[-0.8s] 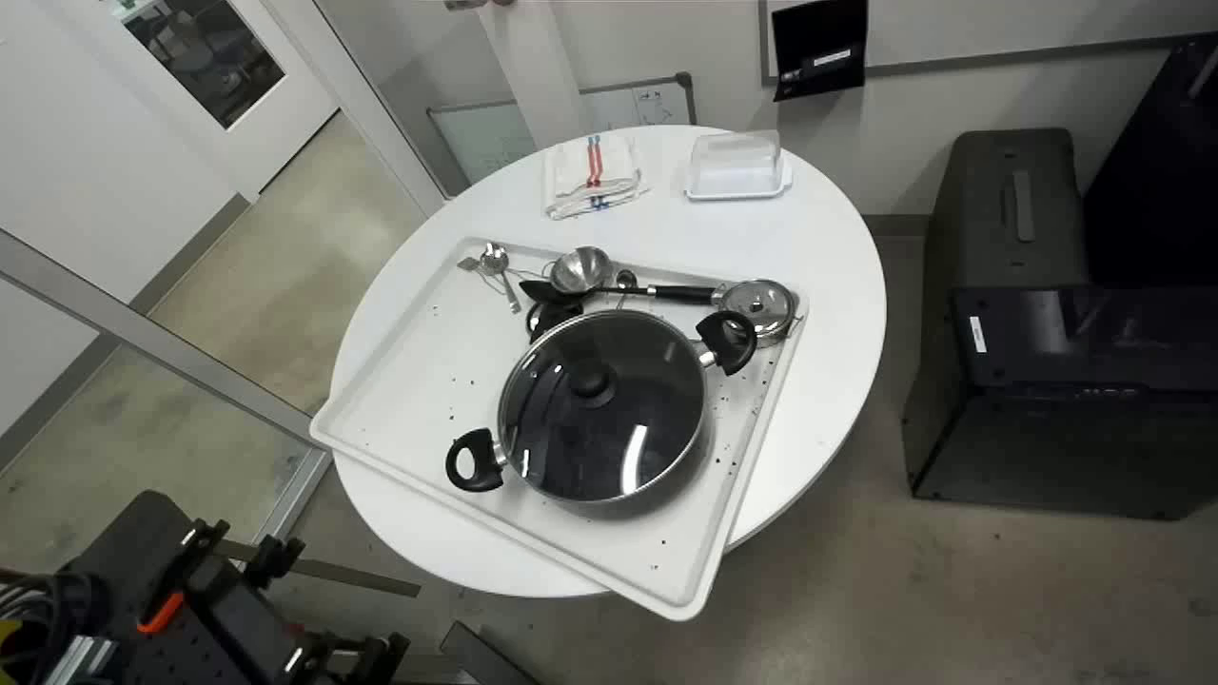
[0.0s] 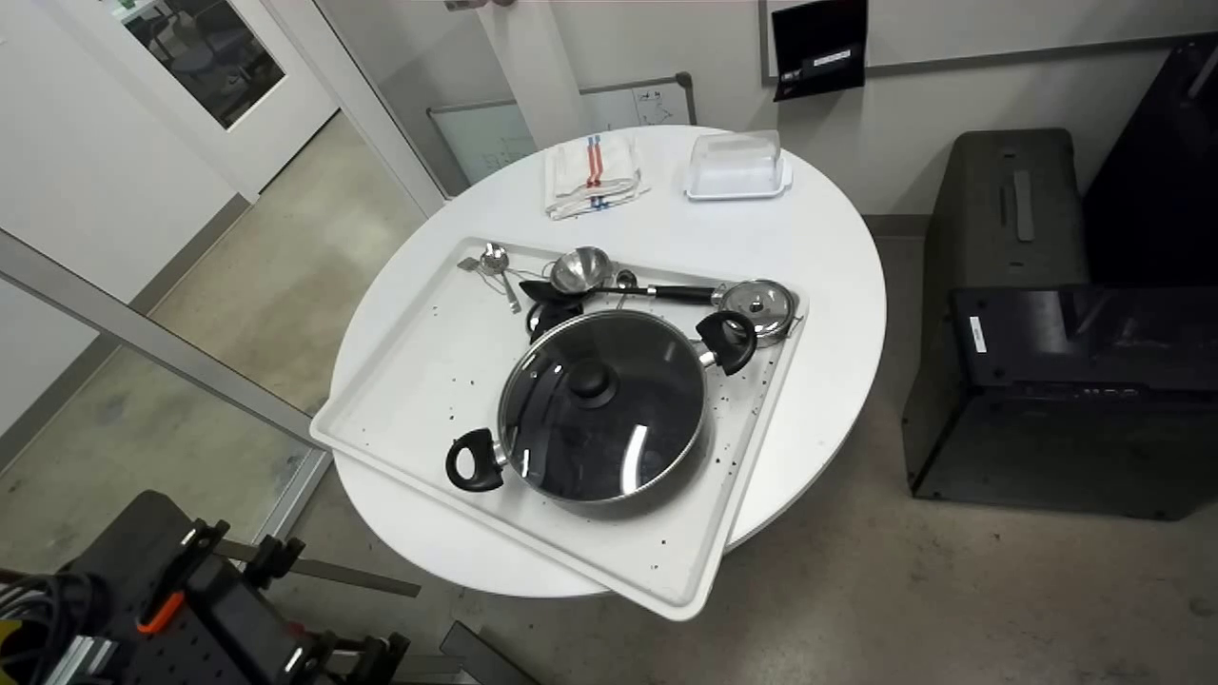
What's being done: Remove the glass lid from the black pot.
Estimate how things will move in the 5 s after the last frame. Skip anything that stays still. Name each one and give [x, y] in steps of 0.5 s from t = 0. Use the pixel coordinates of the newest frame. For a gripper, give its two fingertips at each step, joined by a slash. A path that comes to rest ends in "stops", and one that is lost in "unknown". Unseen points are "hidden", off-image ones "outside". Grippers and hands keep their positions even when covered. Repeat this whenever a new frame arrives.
gripper: outside [75, 85]/[40, 43] [218, 152]/[194, 114] [348, 228]/[331, 185] [447, 282]/[429, 232] [525, 334]/[505, 277] [573, 372]/[552, 316] [591, 388]/[570, 336] [601, 406]/[580, 354] [599, 415]/[579, 363] [599, 405]/[587, 372]

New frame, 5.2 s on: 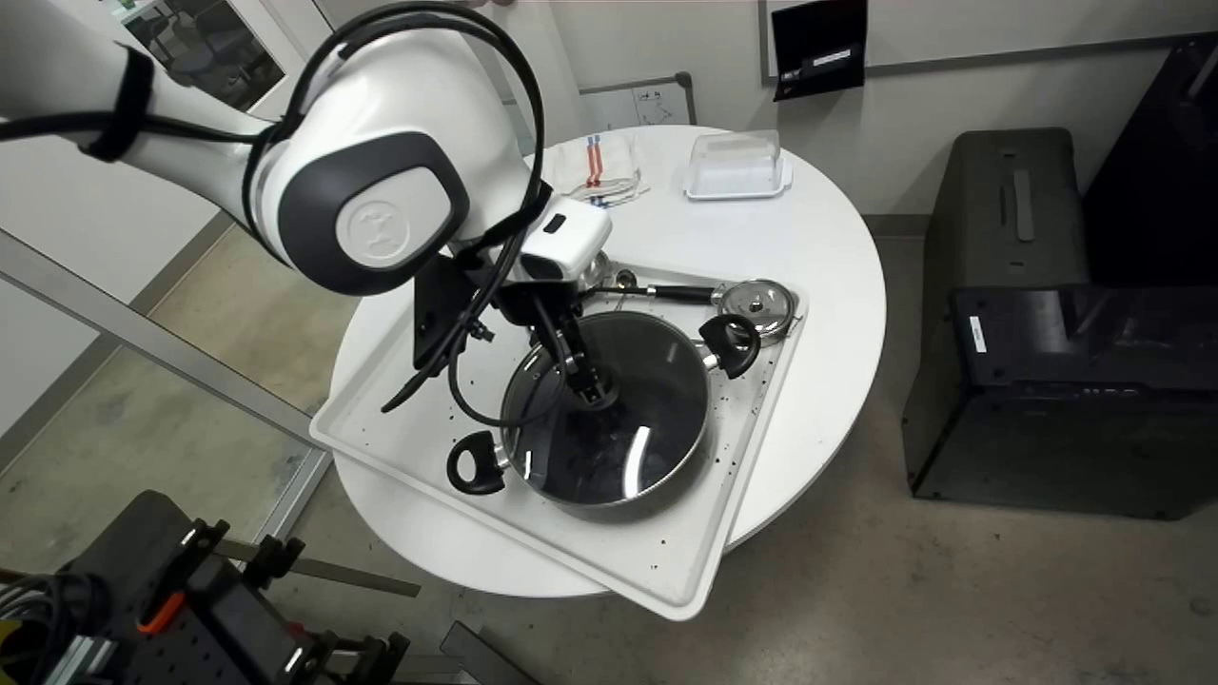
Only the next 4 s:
glass lid with black knob: [605, 409] [602, 403] [588, 375] [531, 370] [474, 366] [421, 363] [432, 387] [455, 398] [468, 403]
gripper: [598, 401]/[588, 374] [598, 398]/[587, 371] [582, 368]/[571, 342] [523, 348]/[511, 327] [449, 349]/[439, 336] [403, 346]/[394, 339] [414, 371]/[405, 365] [444, 386]/[434, 379] [454, 387]/[444, 377]

